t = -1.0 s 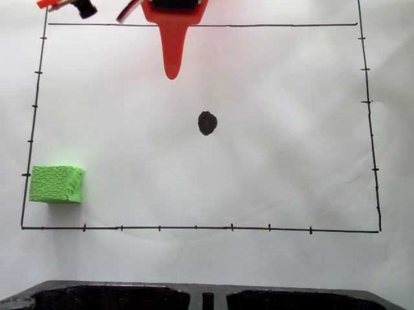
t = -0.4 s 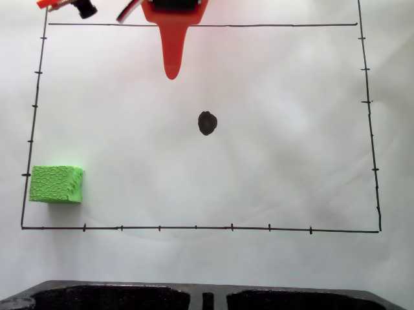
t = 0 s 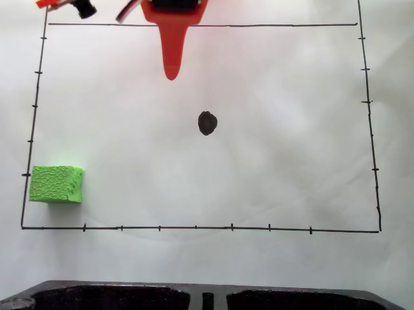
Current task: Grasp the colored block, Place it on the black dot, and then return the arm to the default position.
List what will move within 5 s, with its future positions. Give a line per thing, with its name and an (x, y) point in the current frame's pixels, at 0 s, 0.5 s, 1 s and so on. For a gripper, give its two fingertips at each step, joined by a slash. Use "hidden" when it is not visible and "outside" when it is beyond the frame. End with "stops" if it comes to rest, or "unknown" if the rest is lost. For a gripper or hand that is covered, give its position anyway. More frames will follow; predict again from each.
green block: (56, 184) (56, 184) (56, 184) (56, 184) (56, 184) (57, 185) (58, 187) (57, 187) (67, 170) (136, 144) (195, 127)
gripper: (169, 82)/(169, 82) (147, 78)/(147, 78) (67, 91)/(65, 98) outside (25, 145)/(6, 187) (40, 161)/(20, 204) (59, 175)/(43, 214) (61, 179)/(51, 203) (64, 162)/(54, 185) (144, 133)/(138, 157) (196, 115)/(194, 141)

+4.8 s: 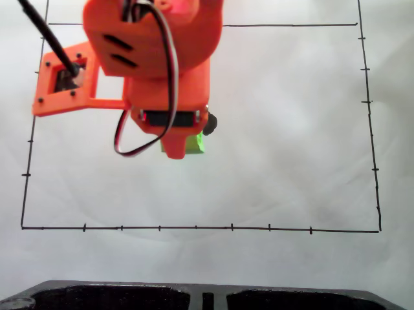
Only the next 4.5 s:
green block: (182, 132) (213, 119) (207, 119) stops
gripper: (180, 123)/(176, 149) (208, 108)/(209, 136) (206, 104)/(206, 148) (205, 77)/(209, 145) (190, 34)/(195, 66) (175, 11)/(175, 11) (173, 51)/(173, 51) (181, 79)/(181, 79) (191, 85)/(191, 85) (189, 85)/(189, 85)

